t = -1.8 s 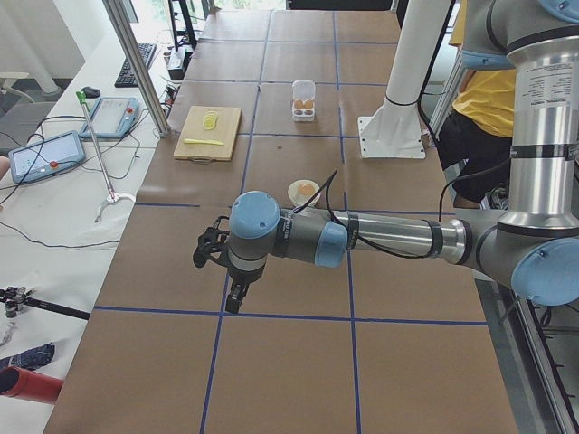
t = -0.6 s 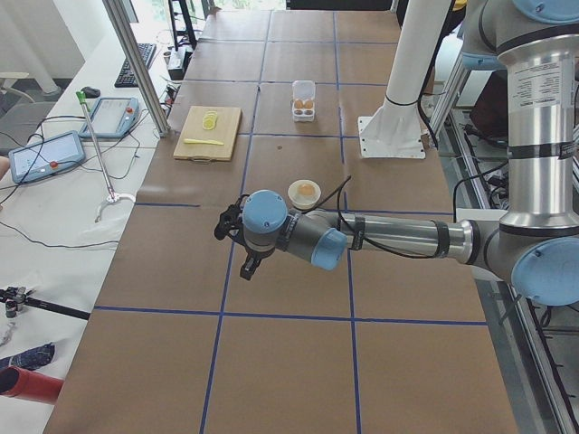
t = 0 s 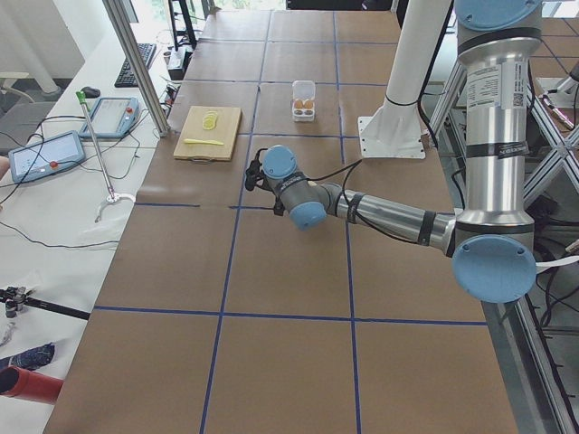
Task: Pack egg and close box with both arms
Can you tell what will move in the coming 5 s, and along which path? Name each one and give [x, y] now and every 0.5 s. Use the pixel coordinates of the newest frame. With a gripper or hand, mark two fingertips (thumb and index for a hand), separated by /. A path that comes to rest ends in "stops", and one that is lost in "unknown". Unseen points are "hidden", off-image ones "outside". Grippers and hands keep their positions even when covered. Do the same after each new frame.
human hand on the left: outside outside outside outside outside outside [65, 31]/[66, 36] [75, 50]/[78, 55] [85, 69]/[89, 74] [94, 88]/[100, 91] [94, 88]/[100, 91]
robot's left gripper: [279, 211]/[286, 186] [293, 198]/[295, 175] [298, 192]/[299, 175] [299, 193]/[300, 177] [301, 196]/[301, 180] [303, 197]/[303, 182] [302, 197]/[303, 183] [303, 198]/[303, 184] [303, 197]/[303, 185] stops

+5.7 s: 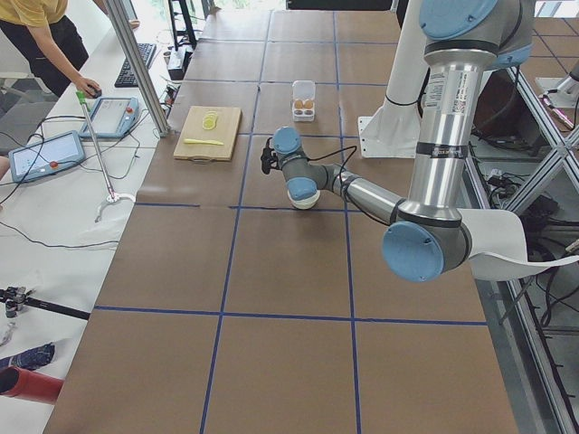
human hand on the left: [94, 88]/[100, 91] [103, 75]/[109, 79] [111, 62]/[118, 67] [120, 49]/[128, 54] [111, 62]/[119, 66] [102, 76]/[110, 79] [95, 86]/[102, 89] [93, 85]/[100, 87] [93, 82]/[101, 82] [109, 72]/[117, 75] [120, 64]/[128, 70]
robot's left gripper: [296, 181]/[297, 171] [286, 152]/[287, 142] [287, 119]/[289, 110] [295, 109]/[297, 101] [297, 107]/[298, 99] [298, 108]/[300, 100] [300, 108]/[302, 101] [300, 109]/[303, 98] [290, 107]/[294, 93] [274, 118]/[279, 104] [248, 139]/[256, 125]
robot's right gripper: [289, 10]/[288, 4] [289, 10]/[288, 4] [289, 10]/[288, 4] [289, 10]/[288, 4] [290, 10]/[288, 4] [290, 10]/[288, 4] [289, 10]/[288, 4] [289, 10]/[287, 4] [289, 11]/[287, 6] [285, 16]/[284, 14] [283, 41]/[284, 38]

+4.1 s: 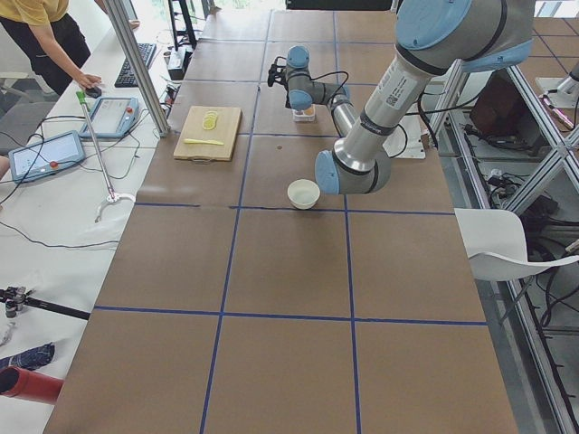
human hand on the left: [93, 81]/[101, 81] [111, 71]/[119, 74] [119, 64]/[127, 70] [107, 68]/[115, 73] [96, 72]/[105, 76] [93, 78]/[101, 81] [91, 74]/[98, 77] [88, 11]/[94, 16] [86, 72]/[90, 78] outside outside
robot's left gripper: [289, 107]/[292, 93] [271, 120]/[277, 106] [246, 142]/[255, 127] [235, 169]/[247, 154] [235, 176]/[247, 162] [233, 179]/[246, 165] [219, 208]/[234, 194] [187, 246]/[212, 227] [193, 274]/[214, 249] [213, 286]/[230, 259] [213, 287]/[231, 260]
robot's right gripper: [289, 11]/[287, 7] [284, 18]/[284, 16] [283, 44]/[284, 41] [289, 77]/[291, 74] [301, 102]/[304, 97] [299, 93]/[302, 89] [283, 66]/[287, 60] [271, 28]/[272, 21] [275, 10]/[273, 3] [277, 6]/outside [277, 4]/outside

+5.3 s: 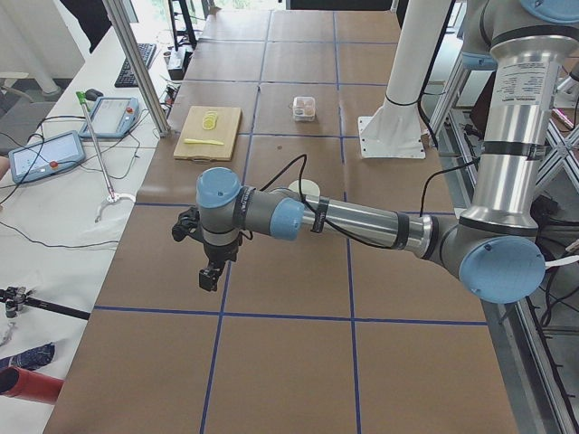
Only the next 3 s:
robot's left gripper: [213, 289]/[231, 262] [219, 294]/[236, 267] [232, 304]/[246, 275] [245, 304]/[252, 273] [250, 311]/[257, 280] [246, 307]/[254, 276] [245, 310]/[254, 279]

